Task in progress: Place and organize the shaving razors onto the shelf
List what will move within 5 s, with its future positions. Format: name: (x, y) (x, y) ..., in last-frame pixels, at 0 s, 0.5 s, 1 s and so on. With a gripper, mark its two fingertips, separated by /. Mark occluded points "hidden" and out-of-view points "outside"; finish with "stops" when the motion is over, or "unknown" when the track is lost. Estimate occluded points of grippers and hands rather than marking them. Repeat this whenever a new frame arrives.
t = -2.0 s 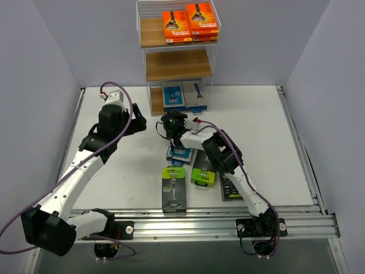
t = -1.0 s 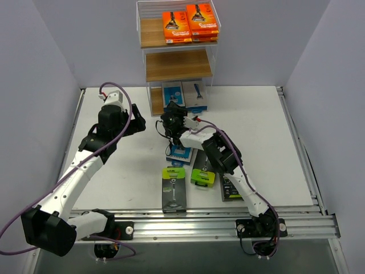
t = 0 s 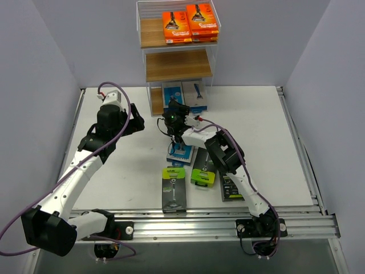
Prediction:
blue Harry's razor box: (181, 148) (181, 148) (183, 150) (184, 152) (186, 153) (186, 154) (186, 154) (186, 154) (186, 154) (186, 153) (188, 151)
black and green razor box: (174, 190) (174, 190) (174, 190) (173, 192) (171, 195) (171, 195) (171, 196) (170, 196) (169, 196) (161, 194) (153, 187)
robot's left gripper: (124, 125)/(143, 120) (124, 124)/(142, 120) (124, 124)/(142, 120) (122, 124)/(141, 119) (119, 124)/(138, 118) (116, 122)/(135, 117) (125, 123)/(144, 120) (122, 126)/(142, 125) (111, 130)/(132, 129) stops
robot's right gripper: (172, 101)/(171, 111) (172, 101)/(171, 112) (172, 102)/(171, 114) (171, 102)/(170, 115) (173, 106)/(174, 120) (189, 106)/(192, 121) (193, 121)/(203, 131) (184, 155)/(195, 155) (173, 200)/(185, 196) (160, 194)/(171, 191) (144, 168)/(153, 167)

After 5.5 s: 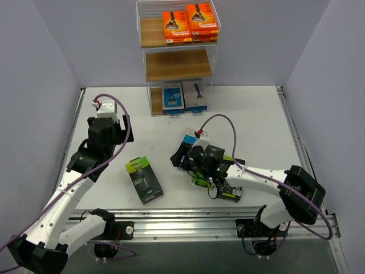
black and green razor box: (208, 166) (209, 166) (213, 165) (216, 165) stops
black razor box with printed face: (231, 179) (231, 179) (236, 179) (240, 179) stops
robot's left gripper: (107, 129)/(129, 128) (109, 129)/(131, 128) (111, 129)/(133, 129) (113, 129)/(134, 129) (115, 130)/(136, 130) (114, 129)/(136, 130) (115, 129)/(137, 130) (115, 129)/(137, 130) (116, 129)/(138, 130) stops
robot's right gripper: (171, 159)/(183, 161) (174, 170)/(185, 173) (185, 173)/(195, 178) (205, 161)/(214, 167) (190, 169)/(200, 173) (182, 171)/(190, 178) (177, 165)/(183, 173) (177, 165)/(181, 174) (180, 165)/(184, 172) (183, 163)/(186, 169) (185, 165)/(186, 166)

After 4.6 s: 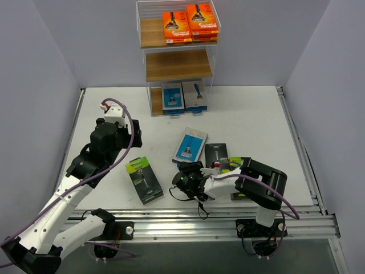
blue Harry's razor box: (190, 147) (192, 145) (189, 142) (175, 141) (171, 136) (166, 140) (165, 147) stops
robot's right gripper: (184, 163)/(186, 168) (185, 164)/(186, 166) (186, 164)/(186, 165) (179, 159)/(180, 160) (181, 154)/(182, 154) (179, 154)/(180, 154) (188, 147)/(192, 149) (192, 148)/(196, 150) (187, 156)/(191, 159) (184, 157)/(188, 161) (183, 155)/(187, 158)

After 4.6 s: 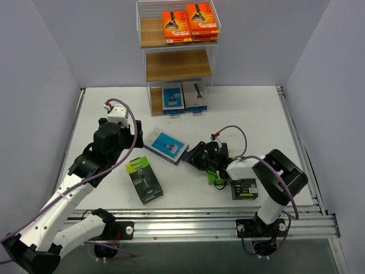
blue Harry's razor box: (166, 146) (166, 146) (166, 146) (166, 146) (165, 146) (164, 145) (164, 144) (163, 143) (165, 144) (174, 140) (194, 134)
robot's right gripper: (184, 156)/(187, 160) (184, 155)/(187, 158) (187, 156)/(190, 159) (185, 154)/(188, 157) (183, 153)/(186, 156) (182, 153)/(184, 155) (181, 151)/(182, 152) (181, 151)/(182, 151) (185, 150)/(186, 151) (193, 141)/(194, 142) (191, 126)/(192, 126)

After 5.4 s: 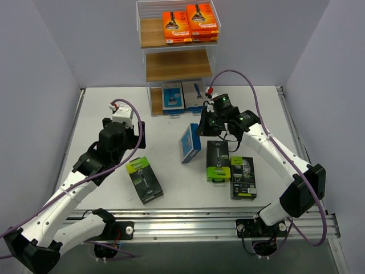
blue Harry's razor box: (190, 143) (194, 144) (195, 144) (194, 143) (193, 142) (192, 141) (192, 139) (196, 138) (193, 122) (192, 110) (190, 102)
robot's right gripper: (196, 133)/(198, 133) (197, 135)/(199, 134) (199, 134)/(201, 133) (198, 135)/(200, 134) (196, 135)/(199, 134) (192, 132)/(194, 132) (194, 130)/(196, 130) (200, 129)/(201, 130) (201, 117)/(202, 118) (201, 105)/(202, 106) (202, 98)/(203, 98)

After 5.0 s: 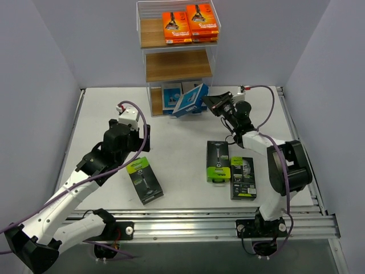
blue Harry's razor box: (190, 101) (189, 99) (191, 99) (190, 101) (188, 103) (183, 97) (181, 100) stops
robot's right gripper: (202, 97)/(202, 98) (201, 96)/(202, 97) (205, 98)/(206, 99) (207, 106)/(207, 107) (200, 113)/(200, 114) (192, 107)/(192, 109) (188, 112)/(190, 119) (190, 115)/(193, 119) (189, 113)/(191, 116) (190, 110)/(191, 113) (190, 111)/(190, 112)

